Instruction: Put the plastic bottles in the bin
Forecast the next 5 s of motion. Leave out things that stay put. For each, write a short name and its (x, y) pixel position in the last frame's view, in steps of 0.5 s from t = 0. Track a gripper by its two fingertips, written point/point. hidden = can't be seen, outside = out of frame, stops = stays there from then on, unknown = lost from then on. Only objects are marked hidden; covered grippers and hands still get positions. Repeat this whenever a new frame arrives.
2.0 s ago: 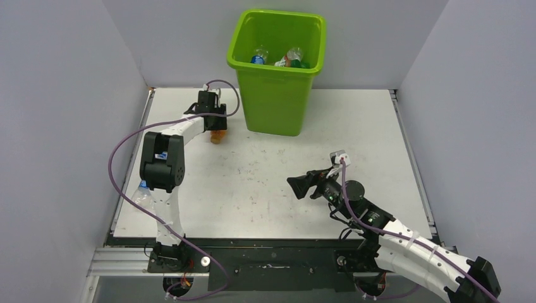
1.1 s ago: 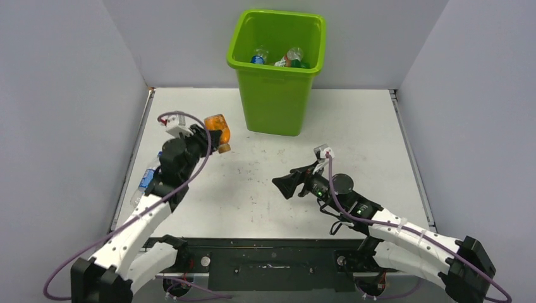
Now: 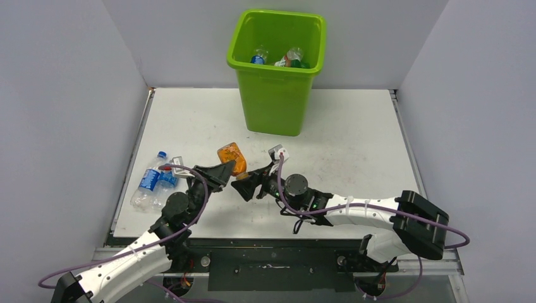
orange bottle: (234, 162) (234, 162) (258, 158) (270, 184) (268, 187) (263, 188) (263, 188) (275, 193) (279, 189) (280, 179) (298, 98)
robot's left gripper: (230, 162)/(233, 160) (231, 164)/(236, 161) (216, 151)/(237, 162) (249, 170)/(256, 201) (262, 175)/(262, 200) (265, 169)/(268, 184) (265, 172)/(269, 187) (282, 186)/(290, 203) (284, 187)/(292, 202) (277, 178)/(292, 202) (188, 153)/(216, 157)
robot's right gripper: (233, 181)/(247, 173) (236, 180)/(243, 175) (265, 179)/(272, 171) (282, 201)/(289, 193) (278, 202)/(286, 195) (273, 202)/(280, 195) (276, 196)/(292, 178) (290, 180)/(305, 160) (272, 181)/(285, 163) (272, 179)/(279, 171) (299, 80)/(314, 75)

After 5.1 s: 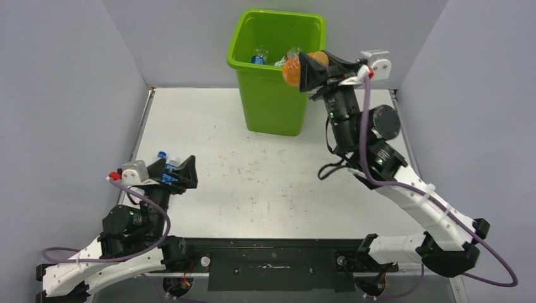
orange bottle: (305, 68) (286, 62) (275, 63) stops
clear water bottle with blue label and white cap: (167, 182) (167, 182) (167, 182) hidden (168, 184) (172, 185) (177, 185) (198, 183) (219, 182) (239, 180) (239, 181)
robot's left gripper: (166, 157)/(194, 155) (169, 161)/(200, 159) (167, 164)/(197, 161) (166, 165)/(197, 162) (163, 175)/(188, 166) (158, 179)/(181, 168) (166, 184)/(184, 176) (180, 173)/(189, 170) (235, 166)/(242, 172) (240, 173)/(245, 183) (242, 174)/(247, 184)
robot's right gripper: (304, 51)/(320, 50) (316, 16)/(328, 19) (277, 22)/(302, 25) (269, 113)/(290, 103) (265, 178)/(284, 170) (265, 189)/(283, 180) (271, 185)/(288, 176) (274, 187)/(292, 177) (276, 179)/(290, 162) (263, 180)/(274, 158) (240, 171)/(254, 150)

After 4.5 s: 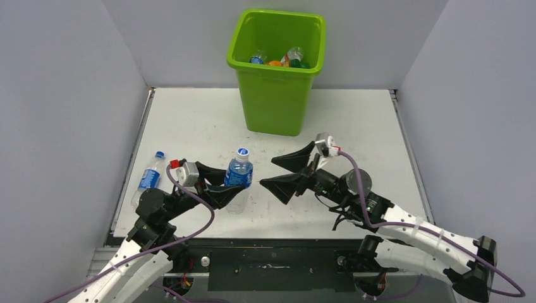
clear water bottle with blue label and white cap: (238, 180) (240, 181) (241, 182) (243, 183) (244, 183) (242, 184) (245, 176) (278, 128) (310, 81) (313, 44) (304, 19)
robot's left gripper: (240, 173)/(245, 183) (242, 174)/(247, 184) (244, 176)/(248, 185) (244, 176)/(249, 185) (246, 175)/(253, 191) (250, 183)/(251, 186) (247, 178)/(250, 186) (241, 170)/(251, 193) (210, 155)/(228, 169) stops
robot's right gripper: (261, 180)/(271, 159) (239, 170)/(254, 150) (230, 161)/(238, 152) (231, 162)/(238, 154) (229, 164)/(235, 156) (228, 165)/(235, 157) (235, 163)/(243, 152) (236, 160)/(242, 153) (313, 70)/(324, 66) outside outside/(324, 2)

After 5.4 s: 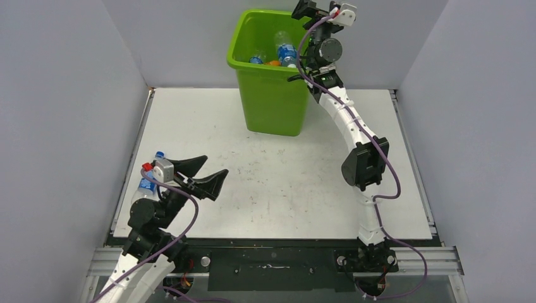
clear water bottle with blue label and white cap: (286, 50) (266, 52) (256, 51) stops
Pepsi bottle with blue cap: (148, 181) (148, 181) hidden hidden (155, 181) (169, 165) (195, 149) (224, 172) (230, 174) (232, 173) (234, 171)
robot's left gripper: (207, 156)/(227, 168) (175, 162)/(200, 154) (154, 153)/(181, 146) (139, 170)/(165, 166) (143, 183)/(166, 181) (158, 180)/(166, 178) (205, 138)/(213, 138) (233, 171)/(236, 177) (237, 177)/(238, 184) (238, 177)/(239, 183) (238, 175)/(241, 190)
robot's right gripper: outside/(331, 1) (277, 66)/(304, 61) (264, 173)/(283, 165) (264, 198)/(279, 189) (266, 197)/(282, 186) (268, 197)/(284, 186) (264, 197)/(279, 182) (254, 180)/(268, 159) (223, 187)/(234, 164) (219, 175)/(226, 164) (224, 168)/(230, 157)

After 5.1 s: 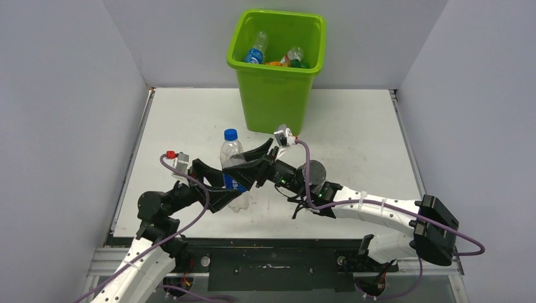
Pepsi bottle with blue cap: (234, 171) (236, 171) (238, 174) (238, 174) (239, 175) (245, 171) (254, 140) (262, 94) (270, 47) (280, 46) (291, 57)
robot's left gripper: (239, 176)/(241, 189) (241, 181)/(242, 187) (242, 184)/(243, 190) (243, 184)/(244, 190) (243, 184)/(244, 191) (240, 179)/(245, 197) (217, 166)/(230, 181) (211, 161)/(227, 171) stops
robot's right gripper: (224, 168)/(230, 157) (223, 172)/(232, 155) (229, 138)/(246, 118) (224, 140)/(236, 127) (224, 143)/(236, 131) (228, 143)/(234, 137) (283, 70)/(294, 64) outside (287, 1)/(298, 2) (277, 15)/(295, 16) (268, 16)/(293, 18)

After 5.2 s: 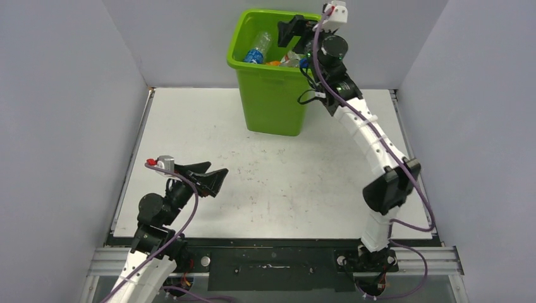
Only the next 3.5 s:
robot's left gripper: (210, 162)/(226, 168) (169, 148)/(191, 135) (174, 160)/(200, 156) (173, 159)/(197, 156) (178, 157)/(201, 155) (178, 154)/(201, 152) stops
robot's right gripper: (281, 23)/(307, 25) (336, 72)/(359, 82) (336, 120)/(358, 133) (332, 153)/(353, 166) (333, 156)/(354, 167) (345, 135)/(368, 144) (352, 160)/(375, 165) (352, 152)/(375, 157)

